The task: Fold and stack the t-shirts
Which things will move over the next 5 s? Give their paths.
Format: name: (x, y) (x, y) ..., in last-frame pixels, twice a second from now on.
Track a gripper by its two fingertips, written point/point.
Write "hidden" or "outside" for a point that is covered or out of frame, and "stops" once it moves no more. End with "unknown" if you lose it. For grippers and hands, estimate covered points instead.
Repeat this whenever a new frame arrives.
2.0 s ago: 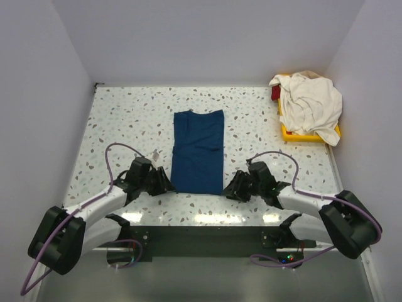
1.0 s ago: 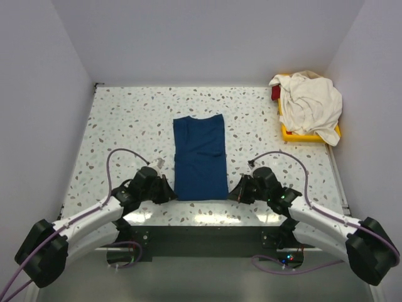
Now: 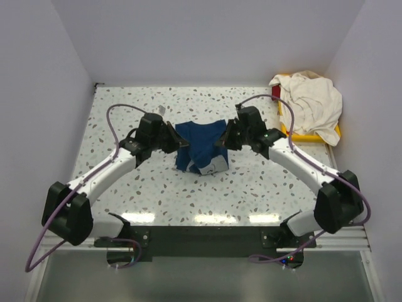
blue t-shirt with cartoon print: (202, 147) (201, 134) (200, 130) (200, 130) (200, 133) (198, 167) stops
robot's left gripper: (188, 144)/(188, 144) (183, 111)/(183, 111) (177, 107)/(182, 100) (182, 115)/(185, 113) (186, 136)/(187, 135) (180, 169)/(182, 168) (168, 146)/(173, 144) (166, 150)/(172, 148) (168, 149)/(173, 147) (171, 146)/(175, 145) (173, 147)/(174, 146)
robot's right gripper: (216, 144)/(216, 144) (212, 108)/(212, 108) (218, 103)/(222, 106) (215, 115)/(222, 117) (214, 133)/(221, 134) (220, 168)/(227, 169) (212, 146)/(219, 146) (209, 147)/(216, 147) (207, 143)/(213, 144) (208, 140)/(214, 141) (206, 142)/(210, 143)

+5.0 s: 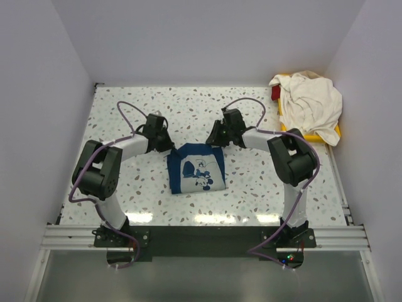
blue t-shirt with cartoon print: (197, 169) (197, 167) (198, 165) (198, 165) (198, 166) (199, 166) (178, 163) (124, 163) (109, 175) (108, 178) (108, 178)
robot's left gripper: (173, 147)/(174, 146) (172, 143)/(172, 143) (168, 143)/(168, 143) (156, 141)/(167, 135) (166, 170)/(178, 166) (174, 167)/(179, 166) (155, 156)/(155, 156) (100, 180)/(100, 180) (91, 190)/(91, 190) (82, 194)/(82, 174) (123, 167)/(135, 153)
robot's right gripper: (206, 142)/(210, 143) (210, 141)/(210, 141) (220, 136)/(220, 136) (218, 130)/(227, 130) (221, 161)/(231, 161) (220, 163)/(230, 163) (221, 163)/(231, 163) (221, 161)/(230, 160) (226, 168)/(235, 167) stops

